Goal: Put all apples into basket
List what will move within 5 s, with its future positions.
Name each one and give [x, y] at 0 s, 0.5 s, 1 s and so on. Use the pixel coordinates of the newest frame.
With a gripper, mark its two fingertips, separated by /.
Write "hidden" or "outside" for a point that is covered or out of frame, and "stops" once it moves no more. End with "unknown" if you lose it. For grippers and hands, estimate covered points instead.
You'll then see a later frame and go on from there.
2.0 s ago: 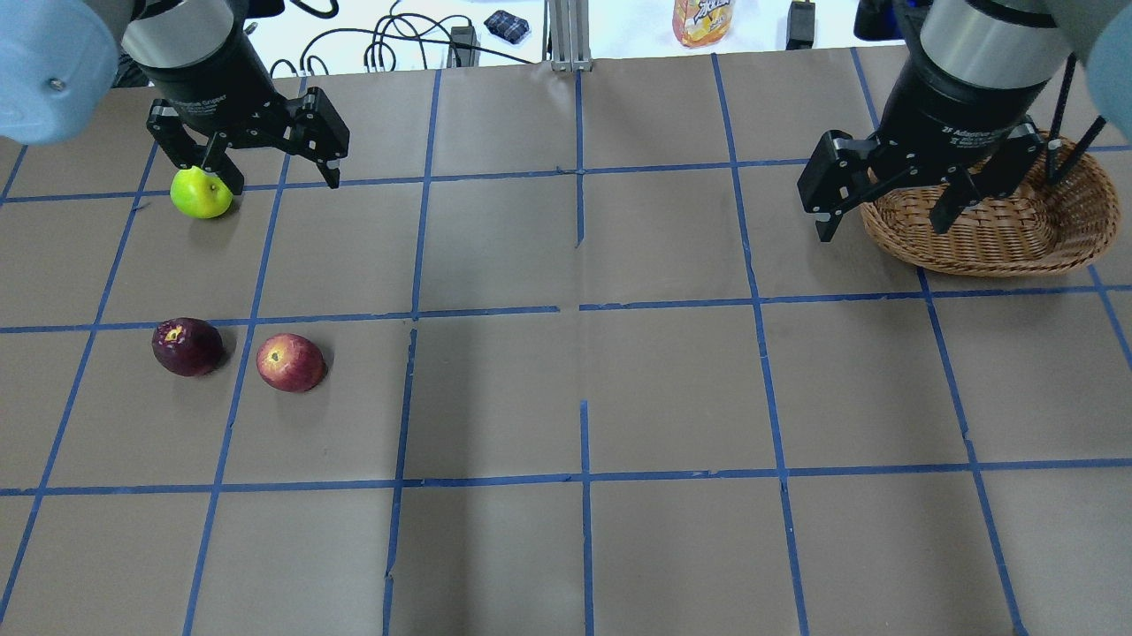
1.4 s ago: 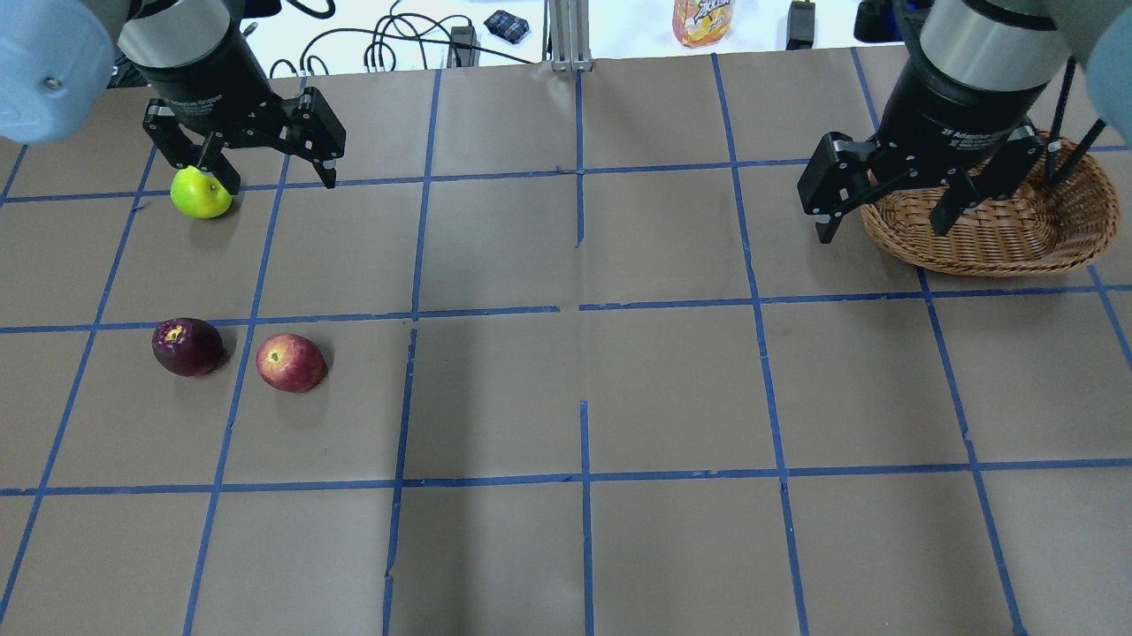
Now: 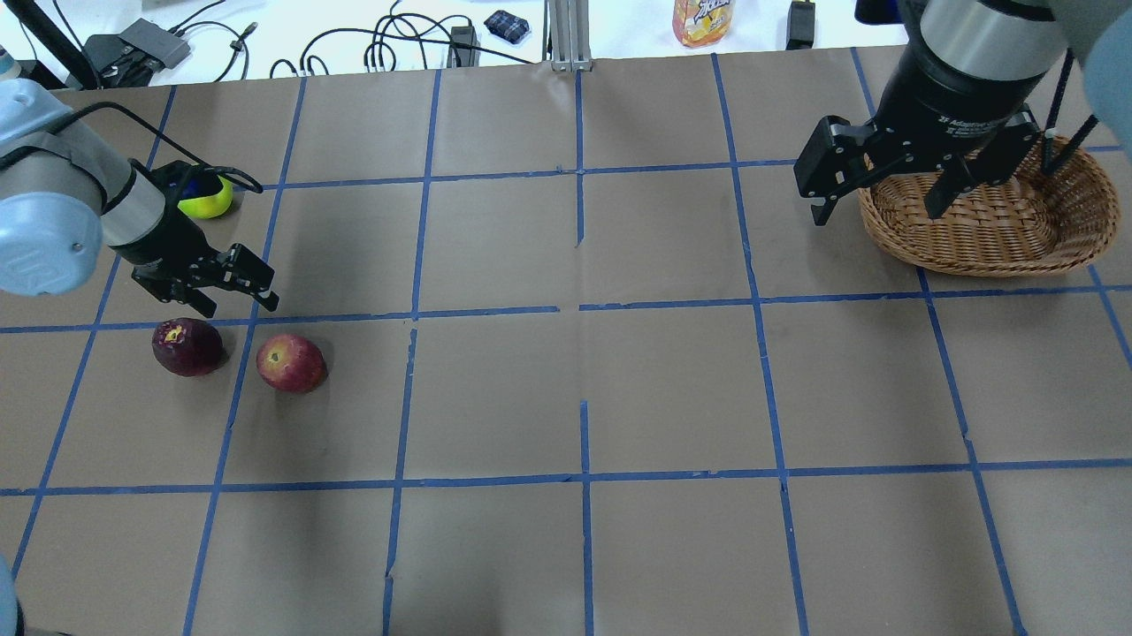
red apple: [290, 362] [291, 363] [291, 364] [292, 354] [293, 337] [377, 305] [510, 264] [548, 278] [582, 291] stops
robot's left gripper: [215, 311]/[273, 305] [248, 345]/[302, 339] [260, 365]/[313, 358] [265, 364]/[317, 357] [278, 355]/[321, 348] [345, 288]/[393, 281] [488, 264]/[537, 255] [556, 286]/[606, 278] [550, 289]/[610, 279] [452, 241]/[513, 229] [271, 239]/[334, 233]
robot's right gripper: [820, 217]/[923, 211] [821, 216]/[925, 210] [824, 215]/[928, 209] [825, 215]/[929, 208] [827, 216]/[932, 209] [826, 216]/[931, 209] [825, 215]/[929, 209] [824, 222]/[927, 215] [843, 223]/[949, 214] [822, 214]/[918, 209] [734, 209]/[818, 219]

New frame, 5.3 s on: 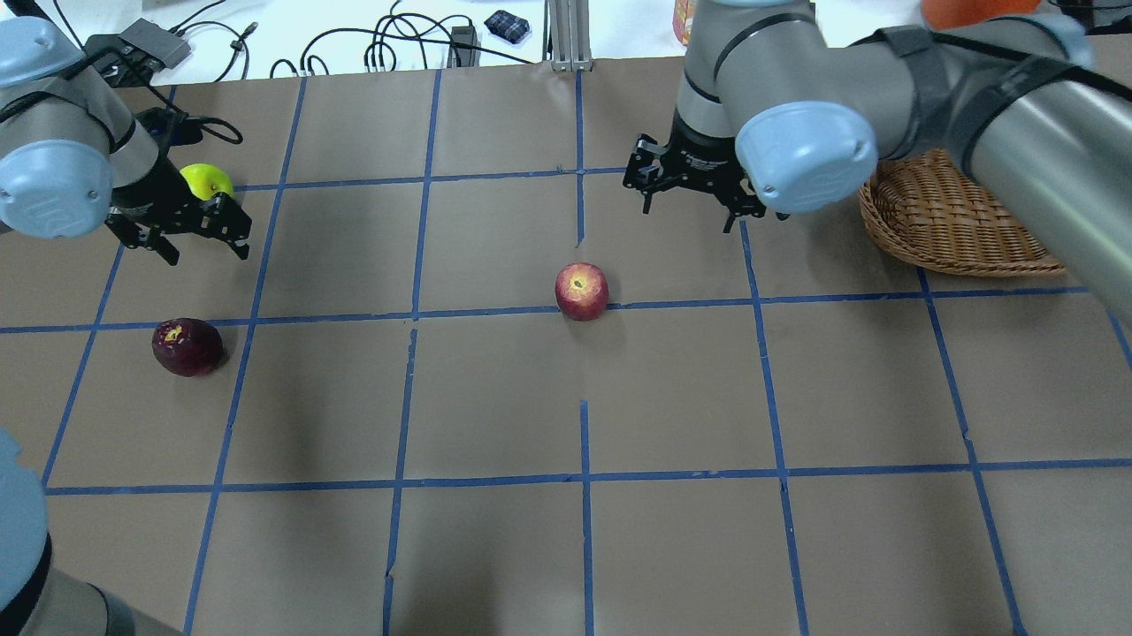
red apple: [582, 291] [582, 291] [582, 291] [582, 291] [581, 281] [615, 235] [766, 182] [921, 171] [987, 179] [979, 193] [972, 198]
dark purple-red apple: [187, 346] [187, 346] [187, 346] [187, 346] [189, 343] [199, 306] [329, 253] [481, 251] [562, 271] [573, 277] [575, 277]
robot's left gripper: [183, 259]/[247, 253] [147, 298]/[209, 292] [158, 329]/[219, 322] [157, 342]/[218, 335] [160, 346]/[217, 340] [170, 308]/[222, 306] [293, 245]/[344, 242] [457, 244]/[508, 236] [541, 273]/[592, 264] [542, 281]/[601, 270] [505, 220]/[569, 204]
robot's right gripper: [652, 209]/[725, 227] [571, 247]/[635, 268] [552, 269]/[612, 289] [549, 278]/[607, 297] [554, 281]/[601, 297] [588, 227]/[637, 248] [732, 168]/[789, 188] [899, 160]/[961, 174] [962, 171]/[1020, 180] [954, 191]/[1006, 201] [949, 193]/[998, 204]

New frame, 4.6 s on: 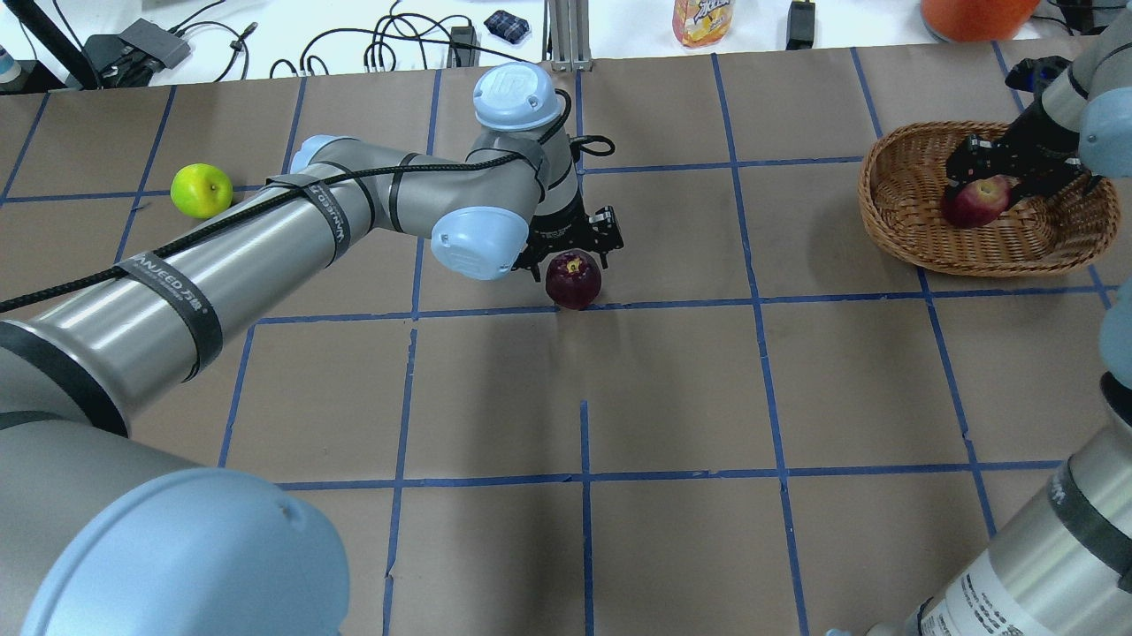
dark purple-red apple: [575, 277] [575, 277] [575, 277] [575, 277] [575, 277] [575, 277] [575, 277] [575, 277] [580, 263] [652, 204] [837, 147]
green apple: [202, 191] [202, 191] [202, 191] [202, 191] [202, 191] [202, 191] [202, 191] [202, 191] [201, 174] [222, 152] [311, 146]
robot's left gripper: [540, 275]/[601, 262] [469, 198]/[535, 182] [326, 167]/[390, 152] [197, 179]/[255, 171] [143, 185]/[193, 183] [152, 191]/[194, 187] [170, 197]/[209, 193] [172, 196]/[211, 191] [174, 181]/[206, 177] [190, 153]/[224, 149] [276, 143]/[318, 139]
robot's right gripper: [951, 193]/[1002, 203] [950, 191]/[1001, 202] [941, 170]/[1005, 182] [792, 151]/[859, 168] [623, 201]/[686, 225] [556, 238]/[615, 264] [547, 254]/[604, 279] [546, 264]/[603, 286] [554, 272]/[600, 289] [617, 194]/[667, 214] [816, 127]/[880, 148]

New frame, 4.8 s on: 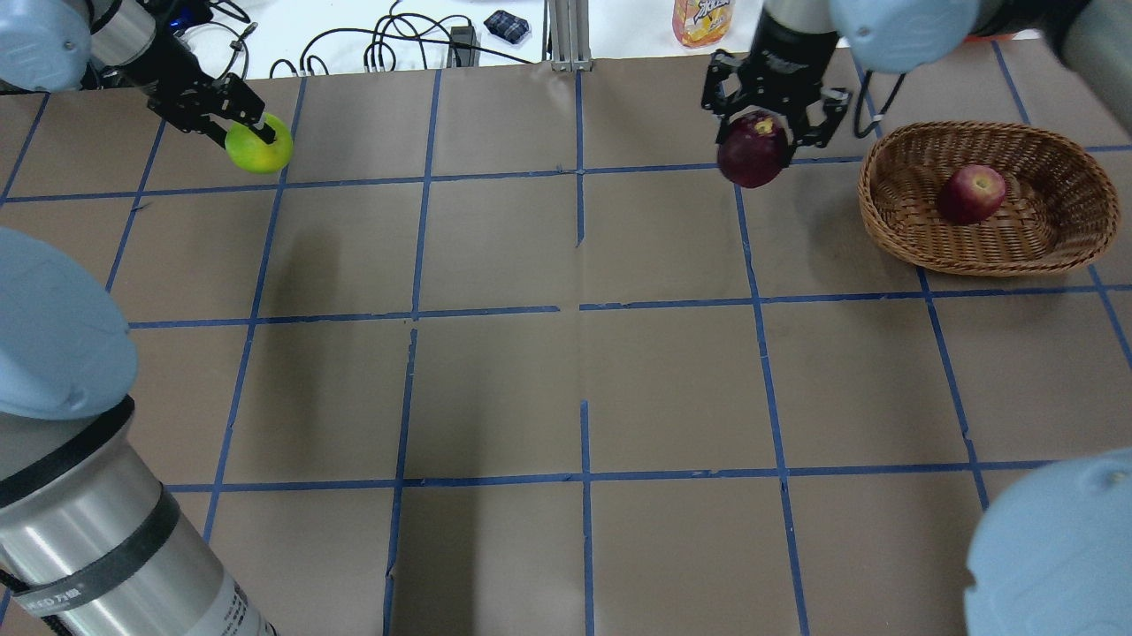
dark purple-red apple: [753, 150] [943, 144] [1049, 159] [1068, 177] [1051, 188] [1038, 198] stops
green apple: [258, 143] [378, 150] [505, 176] [550, 226] [562, 251] [569, 268] stops
robot's left gripper: [231, 145]/[268, 140] [345, 149]/[392, 142] [478, 178]/[528, 170] [524, 227]/[572, 220] [545, 256]/[593, 249] [527, 238]/[589, 228] [433, 183]/[502, 174] [356, 160]/[435, 157] [299, 166]/[383, 162] [269, 183]/[355, 177] [267, 183]/[353, 178]
robot's right gripper: [722, 143]/[779, 164] [917, 130]/[985, 152] [1017, 151]/[1085, 168] [1042, 171]/[1104, 178] [1025, 180]/[1082, 185] [1017, 192]/[1072, 197] [1033, 187]/[1103, 194] [1028, 152]/[1108, 162] [843, 144]/[922, 156] [680, 163]/[750, 182] [584, 206]/[645, 222]

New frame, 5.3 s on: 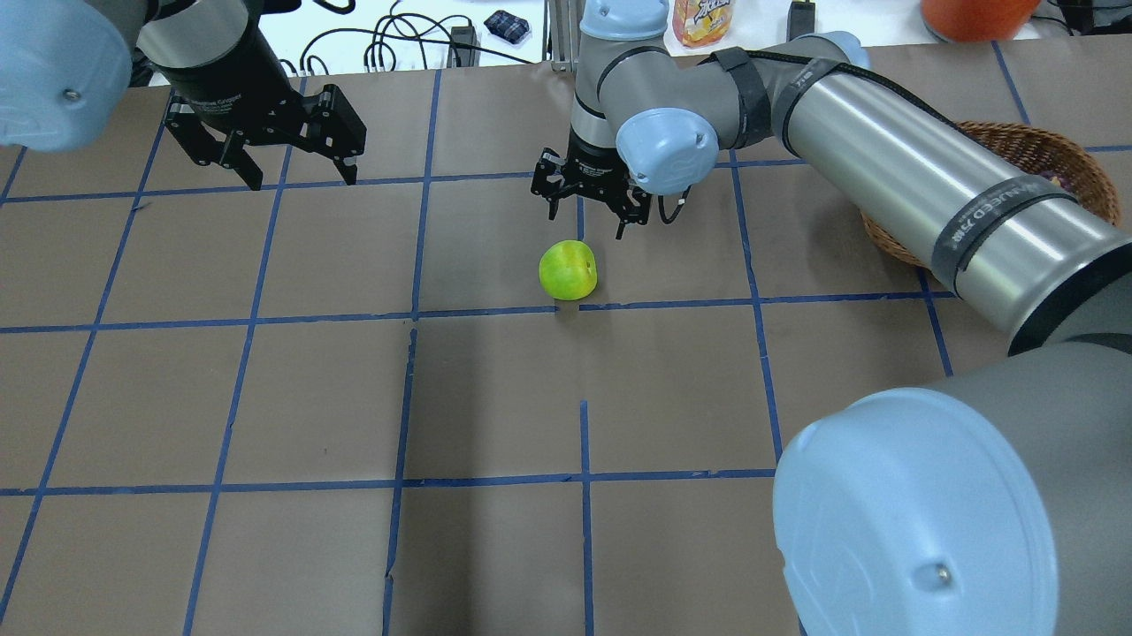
green apple: [568, 269] [568, 269] [567, 270] [563, 263] [588, 228] [732, 172] [878, 152] [944, 164] [940, 184] [923, 208] [923, 208]
robot's right gripper: [556, 217]/[617, 235] [532, 248]/[592, 263] [536, 266]/[594, 279] [537, 262]/[587, 274] [553, 227]/[602, 240] [702, 156]/[756, 172] [860, 146]/[919, 152] [903, 167]/[958, 169] [910, 186]/[963, 186] [906, 184]/[971, 183] [944, 149]/[1021, 150]

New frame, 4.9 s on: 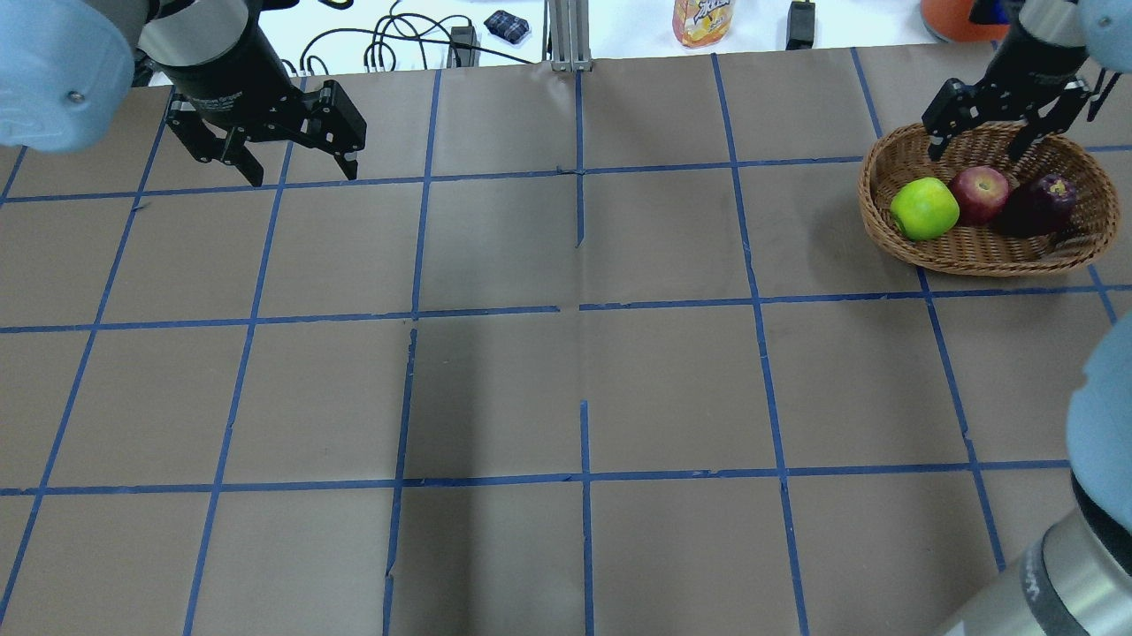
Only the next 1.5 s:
robot's right gripper: [936, 155]/[1010, 155] [937, 134]/[1032, 140] [858, 215]/[961, 229] [814, 262]/[915, 276]

